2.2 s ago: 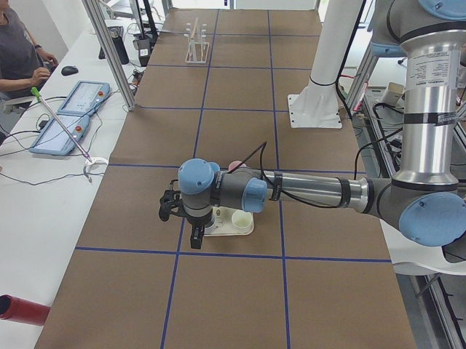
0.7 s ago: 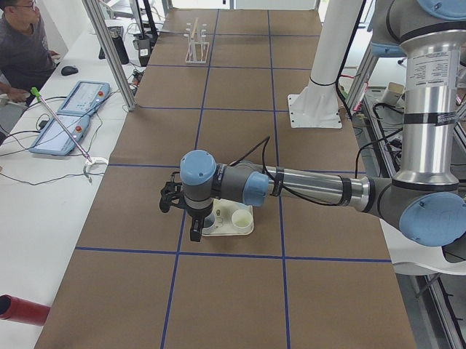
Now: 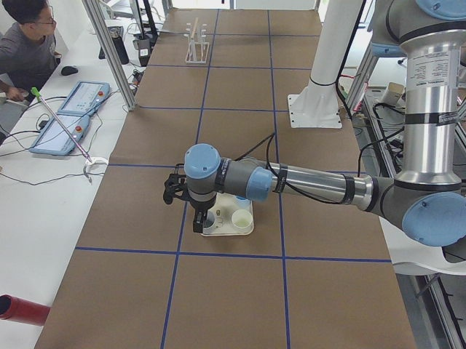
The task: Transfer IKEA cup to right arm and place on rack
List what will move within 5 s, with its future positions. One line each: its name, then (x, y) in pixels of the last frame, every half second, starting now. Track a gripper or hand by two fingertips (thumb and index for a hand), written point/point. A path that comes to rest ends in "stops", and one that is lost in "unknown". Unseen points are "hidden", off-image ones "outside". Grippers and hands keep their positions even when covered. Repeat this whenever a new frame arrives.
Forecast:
hand on the left: (23, 91)/(25, 96) (24, 90)/(27, 96) (27, 89)/(30, 94) (34, 86)/(37, 90) (41, 82)/(44, 86) stops
robot's left gripper: (201, 228)/(206, 203) (222, 227)/(223, 203) (236, 232)/(235, 210) (237, 235)/(237, 213) (240, 236)/(239, 215) (238, 237)/(238, 217) (240, 236)/(240, 218) (241, 230)/(241, 226) (237, 224)/(237, 224) (228, 221)/(228, 220) (211, 199)/(211, 198)

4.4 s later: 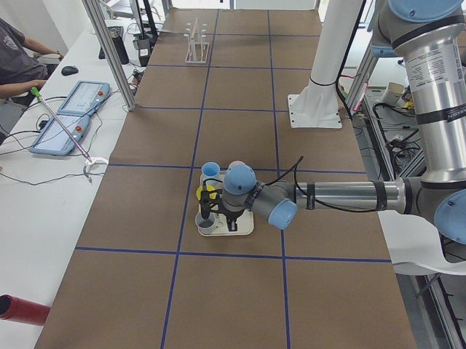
pale cream cup: hidden hidden (189, 156) (186, 139) (183, 115) (180, 91) (187, 71) (196, 52) (203, 38) (203, 35) (204, 33)
hand on the left: (43, 81)/(46, 84) (43, 81)/(46, 84) (43, 81)/(46, 84) (43, 81)/(46, 84) (43, 81)/(46, 84) (43, 81)/(46, 84) outside outside outside outside (21, 41)/(26, 44)
robot's left gripper: (229, 221)/(229, 221) (214, 203)/(214, 203) (197, 169)/(197, 169) (189, 143)/(189, 142) (187, 127)/(187, 126) (186, 100)/(186, 99) (195, 72)/(195, 71) (206, 54)/(206, 54) (209, 48)/(209, 47) (208, 45)/(208, 44) (208, 42)/(208, 41)
robot's right gripper: (222, 4)/outside (219, 1)/outside outside outside (201, 5)/(201, 3) (199, 7)/(200, 9) (196, 2)/(199, 10) (202, 6)/(204, 19) (207, 12)/(209, 26) (210, 17)/(212, 33) (209, 18)/(212, 36)

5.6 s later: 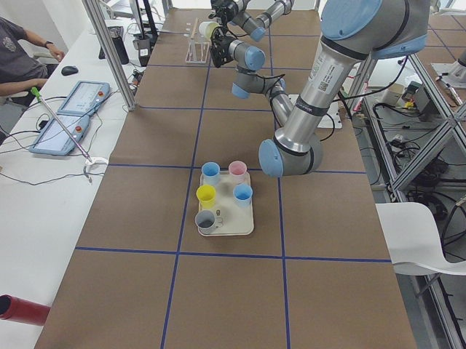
pale cream cup: (208, 30) (211, 30) (214, 29) (215, 28) (215, 27) (214, 27) (208, 27) (196, 27) (187, 19) (179, 10) (178, 9)
hand on the right: (56, 57)/(60, 61) (13, 29)/(7, 26) (10, 26)/(5, 22) (9, 25)/(4, 20) (9, 25)/(4, 20) (9, 25)/(4, 20) outside outside outside outside outside
robot's left gripper: (212, 39)/(212, 38) (214, 39)/(214, 39) (217, 38)/(217, 38) (220, 35)/(220, 35) (220, 36)/(220, 36) (221, 44)/(218, 32) (220, 50)/(217, 31) (215, 59)/(213, 39) (211, 69)/(212, 49) (209, 80)/(210, 59) (207, 104)/(208, 84)
robot's right gripper: (210, 20)/(213, 37) (209, 19)/(213, 37) (209, 20)/(213, 38) (209, 21)/(214, 39) (209, 22)/(214, 39) (209, 24)/(212, 37) (202, 19)/(205, 32) (188, 21)/(190, 31) (177, 20)/(179, 24) (172, 10)/(175, 8) (171, 4)/outside

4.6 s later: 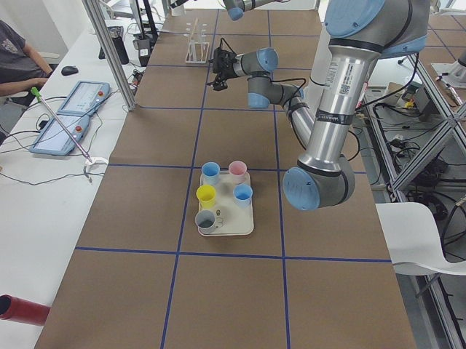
pale cream cup: (178, 9) (178, 9) (179, 9) (180, 11) (182, 14) (183, 16) (184, 18) (185, 19) (186, 22) (187, 26) (189, 30)
robot's left gripper: (208, 84)/(210, 64) (206, 107)/(208, 87) (204, 112)/(206, 92) (204, 113)/(206, 92) (205, 113)/(206, 93) (204, 113)/(206, 93) (204, 113)/(206, 93) (204, 113)/(206, 93) (204, 113)/(206, 92) (201, 113)/(203, 92) (190, 124)/(193, 103)
robot's right gripper: (172, 8)/(175, 5) (171, 5)/outside (174, 11)/(177, 4) (177, 17)/(180, 9) (178, 18)/(181, 10) (179, 21)/(182, 14) (180, 24)/(183, 16) (182, 26)/(184, 18) (182, 26)/(185, 17) (181, 24)/(184, 14) (182, 14)/(185, 5)

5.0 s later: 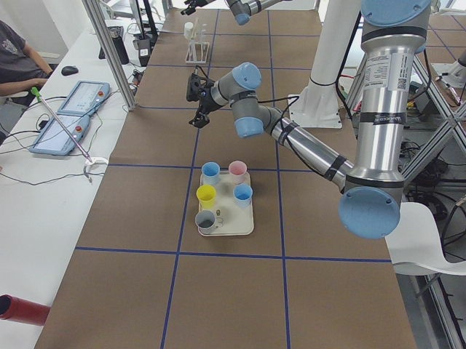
blue cup: (243, 195) (243, 195) (243, 195) (243, 195) (243, 195) (243, 195) (243, 195) (243, 195) (243, 195) (244, 193) (233, 175)
robot's left gripper: (190, 125)/(192, 103) (187, 154)/(191, 134) (212, 186)/(213, 164) (227, 208)/(226, 186) (235, 211)/(232, 190) (240, 209)/(238, 189) (244, 211)/(242, 193) (244, 207)/(243, 199) (243, 205)/(243, 199) (245, 200)/(245, 200) (240, 195)/(240, 195)
robot's right gripper: (182, 13)/(185, 4) (183, 1)/outside (188, 0)/(192, 6) (193, 3)/(197, 13) (198, 6)/(200, 19) (199, 8)/(201, 21) stops

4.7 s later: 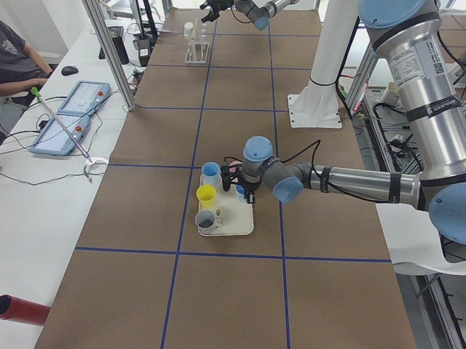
blue cup: (244, 191) (224, 160) (203, 128) (186, 97) (187, 66) (190, 53) (195, 48) (199, 44) (203, 42) (207, 41) (209, 40)
robot's left gripper: (246, 198)/(246, 197) (230, 185)/(229, 185) (205, 147)/(205, 147) (192, 103)/(192, 102) (193, 72)/(192, 71) (192, 61)/(192, 61) (200, 57)/(199, 57) (205, 52)/(205, 52) (209, 51)/(209, 50) (212, 49)/(212, 49) (214, 48)/(213, 47)
robot's right gripper: (200, 10)/(202, 22) (201, 11)/(202, 23) (203, 10)/(205, 24) (203, 9)/(205, 24) (208, 10)/(210, 27) (214, 15)/(217, 34) (212, 22)/(215, 41) (210, 23)/(214, 41) (209, 26)/(213, 44) stops

